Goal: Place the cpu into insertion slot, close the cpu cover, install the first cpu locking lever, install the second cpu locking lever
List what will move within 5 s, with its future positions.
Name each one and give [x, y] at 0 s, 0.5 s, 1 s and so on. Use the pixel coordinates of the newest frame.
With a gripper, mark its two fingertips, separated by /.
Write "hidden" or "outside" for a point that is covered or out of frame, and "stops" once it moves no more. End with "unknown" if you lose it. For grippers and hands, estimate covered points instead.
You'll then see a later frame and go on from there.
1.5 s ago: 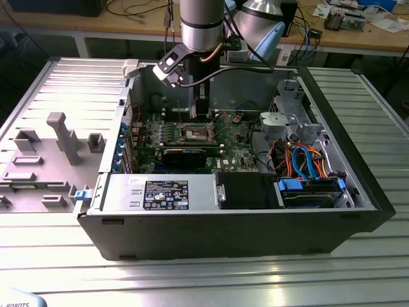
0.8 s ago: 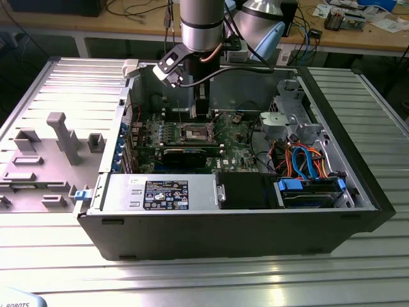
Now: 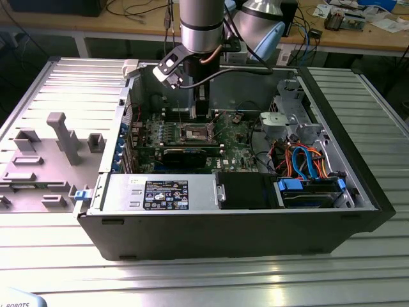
square silver CPU: [201, 118] [200, 120] [199, 122] [199, 124] [198, 125] [198, 127] [197, 129] stops
gripper: [201, 120]/[200, 108] [200, 124]/[199, 111] [199, 127]/[198, 114] [199, 127]/[198, 115] [199, 127]/[198, 115] [199, 129]/[198, 116] [198, 132]/[197, 119] [197, 134]/[196, 122] [196, 137]/[196, 125] stops

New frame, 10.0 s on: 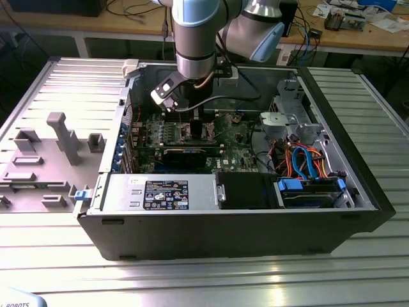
gripper: [196, 138]/[196, 122] [196, 138]/[196, 122] [196, 136]/[196, 120] [196, 133]/[196, 121] [196, 127]/[196, 124] [196, 126]/[196, 126] [196, 126]/[196, 126] [196, 126]/[196, 126] [196, 126]/[196, 125] [196, 122]/[196, 122] [196, 122]/[196, 122]

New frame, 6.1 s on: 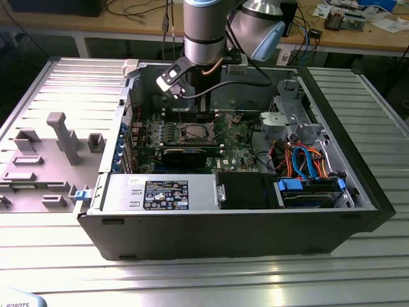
gripper: [202, 122]/[202, 122] [202, 122]/[202, 122] [202, 122]/[202, 122] [202, 122]/[202, 122] [202, 119]/[202, 119] [203, 117]/[203, 116] [203, 117]/[203, 116] [207, 117]/[207, 117] [208, 117]/[208, 116] [209, 116]/[209, 115] [212, 116]/[212, 115]

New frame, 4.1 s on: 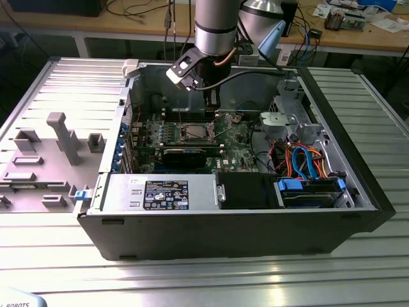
gripper: [208, 116]/[208, 116] [209, 116]/[209, 115] [212, 116]/[212, 115] [212, 116]/[212, 115] [212, 116]/[212, 115] [212, 116]/[212, 115] [217, 116]/[217, 116] [221, 116]/[221, 116] stops

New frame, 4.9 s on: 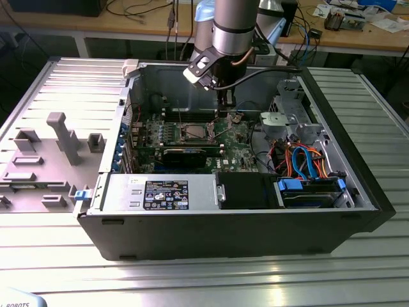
gripper: [222, 116]/[222, 116] [224, 116]/[224, 116] [225, 116]/[225, 116] [226, 116]/[226, 116] [229, 116]/[229, 116] [231, 116]/[231, 116] [232, 116]/[232, 116] [232, 116]/[232, 116] [232, 116]/[232, 116] [234, 117]/[234, 117] [236, 118]/[236, 117]

